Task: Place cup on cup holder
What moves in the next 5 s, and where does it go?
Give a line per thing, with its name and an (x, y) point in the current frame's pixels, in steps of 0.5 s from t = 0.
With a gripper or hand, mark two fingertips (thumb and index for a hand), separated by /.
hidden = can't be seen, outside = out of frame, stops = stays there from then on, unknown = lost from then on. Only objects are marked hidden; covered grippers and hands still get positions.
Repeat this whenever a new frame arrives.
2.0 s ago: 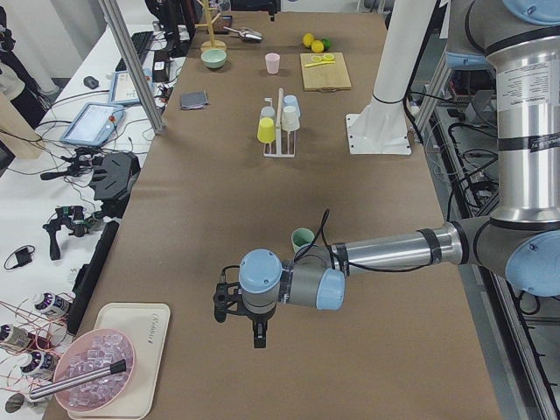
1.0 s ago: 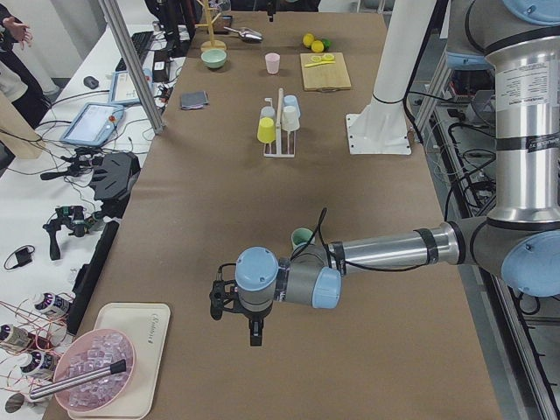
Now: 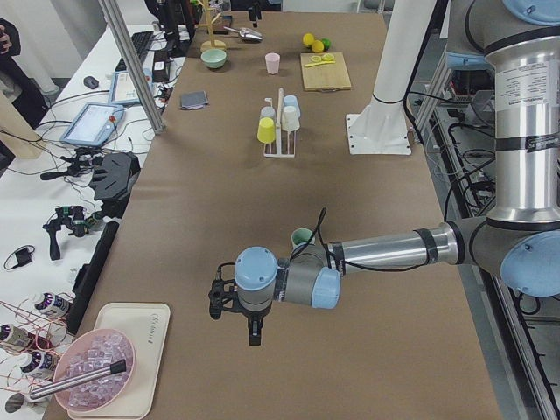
hand on the left: outside outside outside outside outside outside (76, 39)/(74, 42) (84, 75)/(90, 66) (88, 88)/(97, 77) (90, 88)/(97, 81) (90, 88)/(98, 82)
hand on the right: outside outside outside outside outside outside (144, 8)/(149, 10) (137, 26)/(144, 24) (134, 32)/(143, 29) stops
robot's left gripper: (255, 337)/(256, 304) (255, 337)/(256, 304) (256, 339)/(257, 306) (256, 341)/(256, 308) (254, 340)/(255, 307) (253, 337)/(254, 304) (251, 335)/(253, 302) (251, 336)/(253, 304) (249, 331)/(251, 299) (248, 330)/(250, 298) (241, 326)/(244, 293)
robot's right gripper: (255, 26)/(259, 18) (253, 37)/(255, 30) (257, 49)/(258, 40) (256, 51)/(258, 42) (254, 54)/(256, 45) (259, 62)/(261, 53) (262, 65)/(263, 57) (262, 64)/(263, 56) (263, 64)/(263, 56) (265, 65)/(266, 58) (267, 67)/(267, 60)

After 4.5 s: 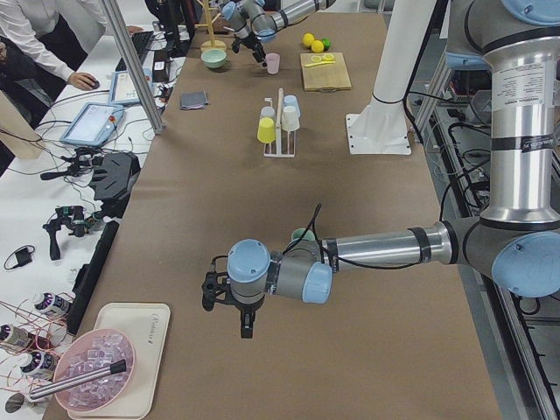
pink cup: (272, 63) (272, 63) (272, 63) (272, 63) (272, 63) (273, 63) (273, 64) (272, 61) (270, 58) (271, 56) (270, 51)
robot's left gripper: (247, 330)/(250, 298) (240, 325)/(243, 293) (214, 309)/(219, 278) (200, 290)/(203, 263) (208, 266)/(211, 243) (219, 254)/(221, 232) (232, 248)/(236, 226) (244, 246)/(250, 224) (253, 243)/(260, 222) (263, 243)/(271, 223) (273, 247)/(280, 228)
robot's right gripper: (265, 65)/(266, 58) (267, 68)/(267, 60) (268, 69)/(268, 61) (269, 71)/(269, 63) (271, 71)/(271, 64) (272, 71)/(273, 65) (272, 71)/(273, 65) (269, 67)/(269, 61) (266, 62)/(266, 59) (273, 64)/(272, 64) (266, 51)/(266, 55)

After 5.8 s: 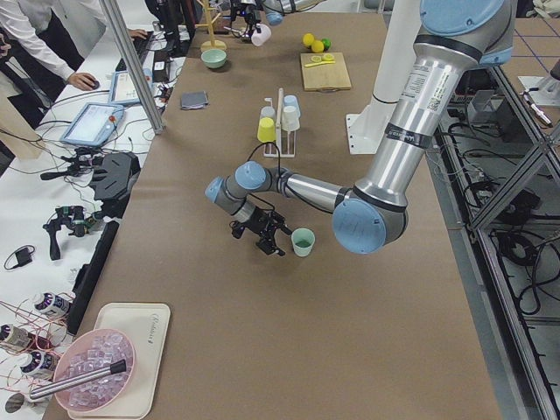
pink cup: (261, 35) (253, 37) (254, 40) (255, 43) (259, 55) (263, 67) (264, 75) (264, 81) (264, 88) (265, 98) (267, 107)
green cup: (303, 242) (303, 242) (303, 242) (303, 242) (303, 243) (303, 243) (303, 243) (305, 243) (303, 242) (296, 240) (287, 238)
hand on the right: (137, 37)/(147, 38) (138, 38)/(148, 39) (138, 38)/(148, 39) (138, 38)/(147, 39) (138, 38)/(147, 39) (138, 38)/(148, 39) (130, 41)/(139, 43) (116, 47)/(126, 48) (108, 51)/(118, 52) stops
robot's left gripper: (284, 254)/(290, 235) (287, 251)/(292, 231) (291, 251)/(296, 232) (293, 252)/(298, 233) (296, 254)/(301, 235) (299, 256)/(303, 237) (303, 256)/(306, 241) (304, 256)/(306, 241) (304, 255)/(306, 241) (300, 253)/(302, 239) (286, 251)/(287, 236)
robot's right gripper: (259, 33)/(255, 43) (253, 32)/(245, 43) (256, 32)/(244, 42) (260, 36)/(247, 43) (267, 48)/(253, 53) (271, 61)/(258, 65) (271, 68)/(257, 72) (267, 73)/(253, 75) (275, 80)/(261, 82) (279, 83)/(265, 86) (278, 80)/(259, 83)

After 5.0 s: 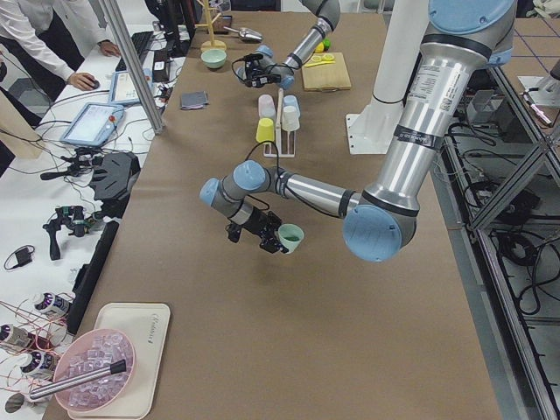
green cup: (290, 238) (266, 233) (233, 227) (198, 220) (168, 203) (148, 165) (131, 127) (156, 95) (189, 90) (221, 88) (252, 86)
hand on the right: (110, 53)/(120, 54) (112, 50)/(120, 53) (120, 46)/(129, 48) (130, 41)/(139, 43) (136, 38)/(145, 39) (135, 38)/(144, 39) (133, 39)/(141, 39) (114, 50)/(121, 54) (111, 51)/(119, 54) stops
robot's left gripper: (288, 251)/(289, 237) (263, 248)/(265, 233) (228, 243)/(231, 227) (189, 239)/(193, 222) (152, 219)/(156, 202) (127, 181)/(132, 162) (124, 139)/(132, 118) (148, 105)/(159, 85) (181, 82)/(192, 65) (216, 85)/(226, 70) (246, 95)/(255, 81)
robot's right gripper: (279, 81)/(260, 84) (270, 70)/(251, 73) (271, 47)/(253, 56) (284, 26)/(270, 40) (304, 14)/(292, 31) (309, 16)/(303, 36) (307, 20)/(304, 36) (301, 25)/(299, 35) (296, 25)/(295, 28) (291, 20)/(288, 16) (289, 18)/(286, 10)

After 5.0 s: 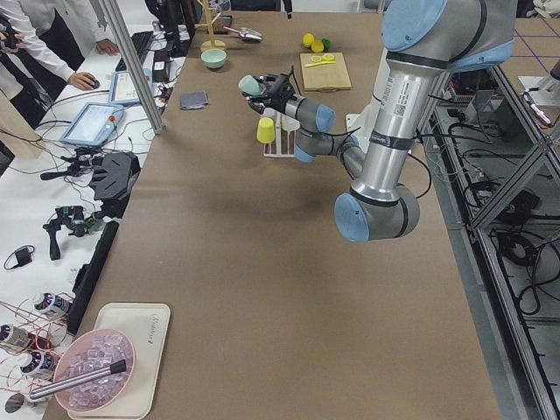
green cup: (251, 86) (265, 92) (278, 99) (282, 102) (283, 103) (284, 105) (284, 107) (284, 109) (288, 121) (292, 130) (292, 130)
hand on the right: (108, 52)/(117, 52) (108, 52)/(117, 52) (108, 52)/(117, 52) (117, 47)/(127, 48) (130, 40)/(139, 42) (132, 38)/(141, 40) (121, 39)/(131, 41) (111, 41)/(120, 42) stops
robot's left gripper: (243, 93)/(253, 79) (265, 99)/(274, 86) (273, 103)/(281, 90) (272, 113)/(280, 100) (273, 110)/(281, 97) (276, 110)/(285, 98) (276, 115)/(285, 102) (276, 116)/(285, 103) (276, 119)/(288, 102) (268, 119)/(280, 102) (231, 123)/(244, 107)

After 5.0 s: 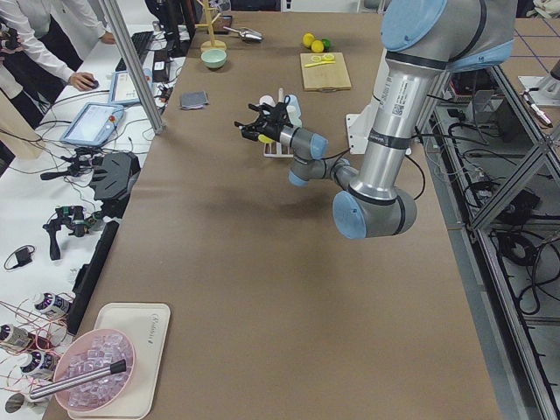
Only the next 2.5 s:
hand on the left: (90, 89)/(96, 84) (80, 52)/(83, 57) (69, 35)/(69, 43) (58, 31)/(55, 38) (72, 23)/(70, 30) (85, 16)/(86, 24)
robot's left gripper: (235, 123)/(248, 106) (191, 145)/(205, 130) (166, 183)/(179, 167) (154, 214)/(168, 197) (160, 256)/(177, 235) (189, 298)/(200, 271)

